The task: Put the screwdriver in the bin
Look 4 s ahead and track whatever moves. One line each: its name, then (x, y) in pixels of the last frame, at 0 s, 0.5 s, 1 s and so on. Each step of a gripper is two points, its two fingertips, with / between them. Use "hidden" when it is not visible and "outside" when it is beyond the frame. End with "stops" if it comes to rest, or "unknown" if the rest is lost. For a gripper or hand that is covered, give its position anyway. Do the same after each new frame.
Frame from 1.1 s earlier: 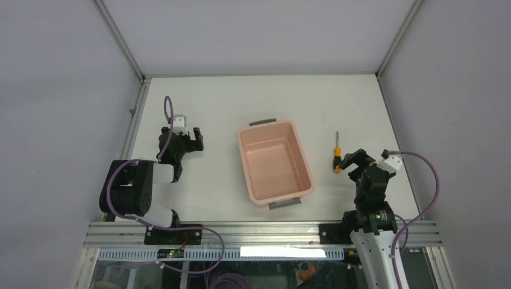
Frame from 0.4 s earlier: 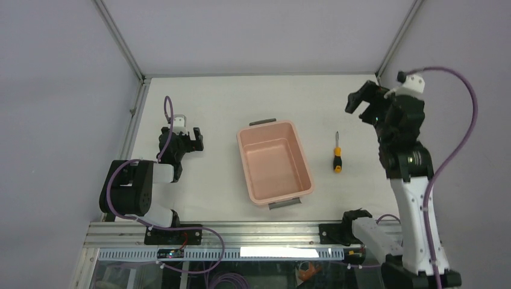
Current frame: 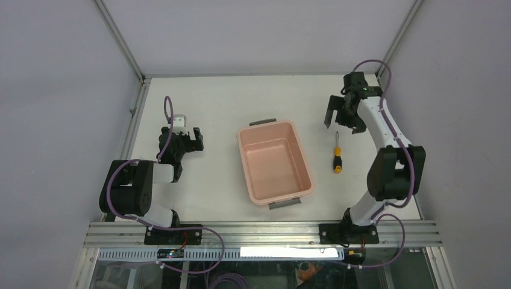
yellow and black screwdriver: (337, 157) (336, 157) (332, 132) (290, 150) (276, 171) stops
robot's right gripper: (330, 126)/(353, 132) (332, 161)/(338, 162) (335, 131)/(340, 131) (283, 148)/(288, 147) (272, 175)/(277, 174) (267, 176)/(282, 173) (262, 149)/(286, 143) (320, 125)/(345, 129) (329, 146)/(351, 154)

